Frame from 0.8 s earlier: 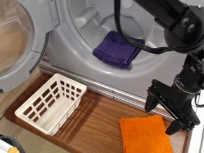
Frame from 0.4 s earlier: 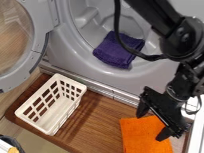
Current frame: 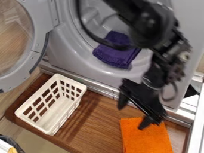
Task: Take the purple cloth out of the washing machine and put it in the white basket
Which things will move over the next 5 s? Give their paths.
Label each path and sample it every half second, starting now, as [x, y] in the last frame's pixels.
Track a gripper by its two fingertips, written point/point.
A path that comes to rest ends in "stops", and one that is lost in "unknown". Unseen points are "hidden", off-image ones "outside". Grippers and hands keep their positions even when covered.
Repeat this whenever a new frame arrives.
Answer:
purple cloth: [118, 50] [118, 50] [118, 50] [119, 50] [119, 50] [119, 51] [109, 64] [89, 79] [70, 94] [62, 101] [63, 103]
black robot gripper: [120, 109]/[140, 129] [99, 88]/[123, 101] [95, 71]/[117, 82] [98, 61]/[117, 69] [103, 55]/[116, 59] [109, 57]/[114, 59] [100, 69]/[104, 70] [79, 81]/[84, 83] [59, 94]/[64, 96] [49, 98]/[57, 101] [45, 98]/[61, 102]

